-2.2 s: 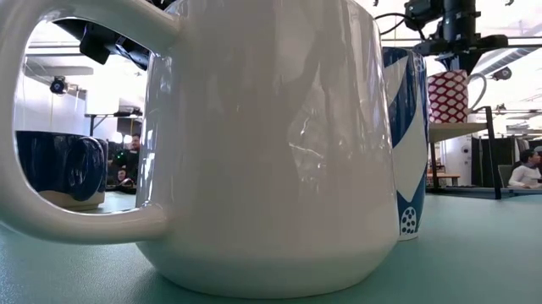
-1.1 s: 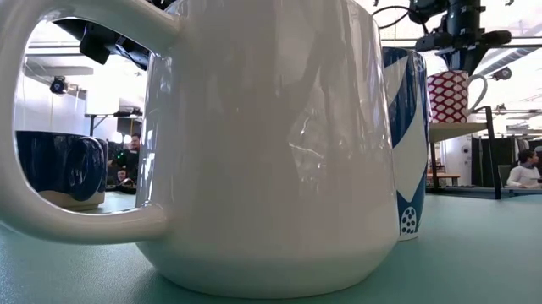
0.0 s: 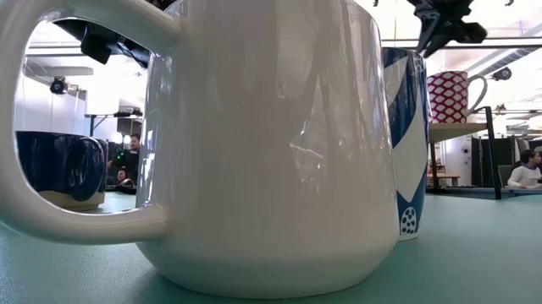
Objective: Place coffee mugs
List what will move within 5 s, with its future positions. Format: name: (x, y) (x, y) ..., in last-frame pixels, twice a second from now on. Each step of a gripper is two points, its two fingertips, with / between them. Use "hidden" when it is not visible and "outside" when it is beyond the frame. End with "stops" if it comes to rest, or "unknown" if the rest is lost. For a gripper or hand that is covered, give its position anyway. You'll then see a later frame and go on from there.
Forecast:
blue and white floral mug: (364, 142) (364, 142) (364, 142) (364, 142) (364, 142) (365, 141) (378, 138) (403, 140) (406, 148) (396, 157) (397, 160)
robot's left gripper: (252, 64)/(245, 46) (253, 64)/(246, 45) (253, 64)/(246, 45) (250, 70)/(243, 51) (242, 86)/(236, 68) (241, 86)/(235, 68) (242, 86)/(236, 68) (242, 86)/(236, 68) (241, 88)/(235, 70) (239, 92)/(233, 73) (241, 94)/(236, 77)
robot's right gripper: (416, 49)/(420, 52) (398, 39)/(402, 43) (381, 35)/(383, 41) (391, 40)/(390, 54) (381, 59)/(372, 75) (360, 88)/(349, 101) (352, 101)/(352, 102) (389, 110)/(389, 110) (410, 123)/(410, 123) (399, 130)/(400, 130) (400, 129)/(400, 129)

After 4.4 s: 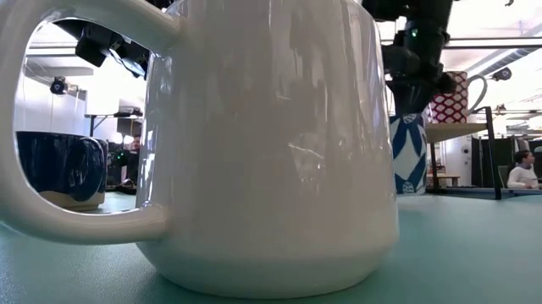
blue and white floral mug: (395, 155) (401, 166) (391, 153) (395, 165) (392, 158) (387, 111) (383, 80) (382, 78) (373, 95) hidden hidden
robot's left gripper: (239, 91)/(233, 73) (241, 94)/(236, 77) (240, 94)/(236, 78) (240, 94)/(236, 78) (240, 94)/(236, 78) (240, 95)/(236, 78) (240, 95)/(236, 78) (243, 91)/(236, 77) (248, 90)/(243, 77) (250, 94)/(246, 82) (250, 98)/(247, 87)
robot's right gripper: (397, 125)/(398, 125) (402, 135)/(402, 135) (392, 125)/(393, 125) (392, 136)/(393, 136) (395, 142)/(395, 142) (391, 91)/(392, 91) (386, 55)/(386, 55) (388, 66)/(388, 66) (378, 83)/(378, 83) (373, 91)/(373, 91) (363, 94)/(366, 94)

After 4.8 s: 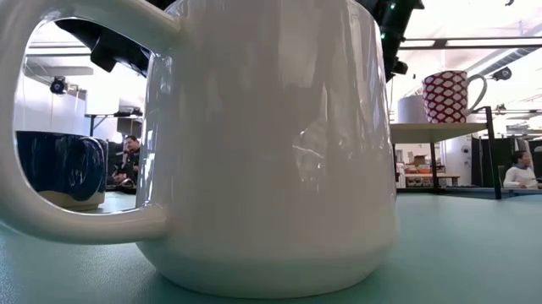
robot's left gripper: (251, 96)/(248, 85) (250, 98)/(247, 87) (250, 99)/(246, 88) (249, 99)/(246, 87) (249, 101)/(245, 90) (249, 102)/(245, 91) (249, 104)/(246, 93) stops
robot's right gripper: (365, 94)/(367, 94) (364, 79)/(367, 80) (367, 66)/(369, 68) (362, 70)/(363, 73) (358, 88)/(358, 89) (358, 91)/(357, 91) (349, 92)/(348, 92) (342, 92)/(342, 92) (340, 99)/(340, 99) stops

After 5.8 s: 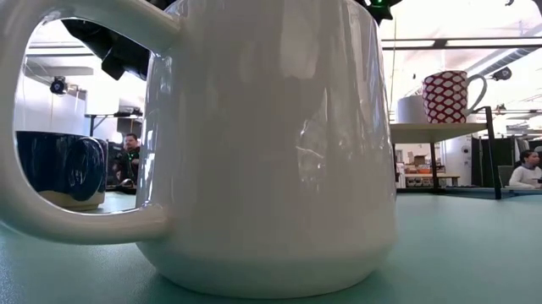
navy mug with beige base: (56, 171) (56, 171) (56, 171) (56, 171) (56, 171) (56, 171) (56, 171) (56, 171) (56, 171) (126, 163) hidden
robot's left gripper: (250, 107)/(247, 97) (249, 108)/(246, 98) (248, 107)/(246, 97) (249, 105)/(246, 94) (248, 106)/(248, 91) (220, 115)/(218, 93) (172, 127)/(174, 113) (88, 112)/(95, 106) (97, 134)/(109, 131) (155, 133)/(156, 133) (222, 122)/(222, 121)
robot's right gripper: (332, 95)/(333, 95) (331, 97)/(331, 97) (333, 91)/(333, 92) (337, 73)/(337, 73) (350, 56)/(350, 59) (373, 43)/(372, 48) (381, 32)/(379, 37) (380, 38)/(378, 42) (389, 59)/(386, 62) (392, 60)/(389, 64) (407, 58)/(404, 62)

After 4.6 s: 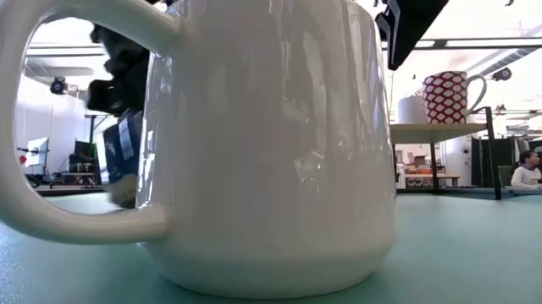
robot's left gripper: (177, 121)/(177, 121) (233, 127)/(233, 127) (280, 129)/(280, 129) (294, 122)/(298, 119) (254, 122)/(249, 121) (258, 141)/(252, 141) (294, 124)/(295, 123) (315, 119)/(316, 118) (313, 137)/(316, 134) (277, 135)/(271, 134) (282, 137)/(279, 136)
robot's right gripper: (394, 59)/(391, 63) (407, 58)/(404, 61) (411, 58)/(408, 61) stops

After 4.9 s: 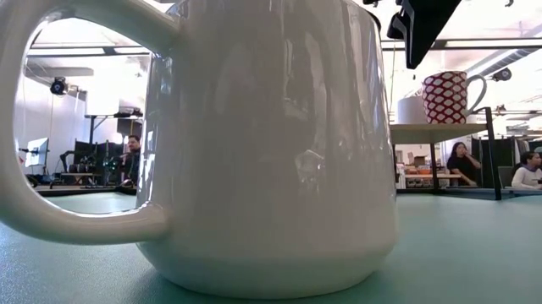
robot's left gripper: (278, 137)/(273, 136) (289, 136)/(289, 135) (303, 111)/(307, 104) (253, 121)/(248, 117) (259, 143)/(255, 142) (303, 104)/(303, 104) (302, 117)/(301, 116) (292, 108)/(290, 102) (237, 98)/(237, 92) (209, 85)/(210, 82) (204, 90)/(205, 86)
robot's right gripper: (412, 58)/(410, 62) (412, 58)/(410, 61) (412, 58)/(409, 61) (412, 58)/(409, 61) (412, 58)/(409, 61) (411, 58)/(409, 61) (411, 58)/(409, 61) (410, 58)/(409, 62) (405, 73)/(405, 75) (332, 76)/(334, 82) (311, 115)/(318, 120)

